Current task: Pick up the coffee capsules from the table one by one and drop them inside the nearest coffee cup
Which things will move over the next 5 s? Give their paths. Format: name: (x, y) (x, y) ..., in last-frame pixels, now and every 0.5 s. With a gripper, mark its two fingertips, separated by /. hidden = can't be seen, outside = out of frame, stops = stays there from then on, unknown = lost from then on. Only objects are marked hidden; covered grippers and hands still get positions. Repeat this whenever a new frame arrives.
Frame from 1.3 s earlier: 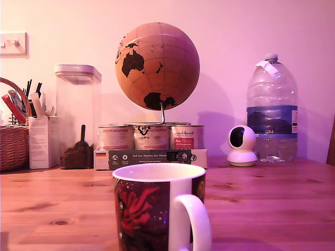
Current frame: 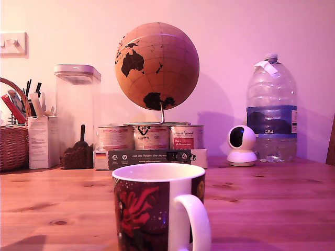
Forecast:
gripper: outside outside outside outside (16, 135)/(16, 135) (32, 151)/(47, 150) (51, 159)/(68, 159) (65, 168)/(82, 171) (89, 178)/(107, 182) (99, 183)/(118, 188) (110, 182)/(128, 186)

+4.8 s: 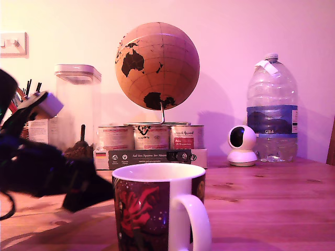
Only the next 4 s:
small white coffee capsule: hidden hidden hidden hidden hidden hidden hidden (131, 119) (114, 100)
gripper: (103, 186)/(122, 190) (117, 179)/(135, 182) (124, 183)/(142, 186) (135, 181)/(153, 183) (139, 189)/(147, 190) (140, 188)/(148, 189) (141, 169)/(148, 170) (133, 127)/(139, 126) (112, 108)/(116, 104)

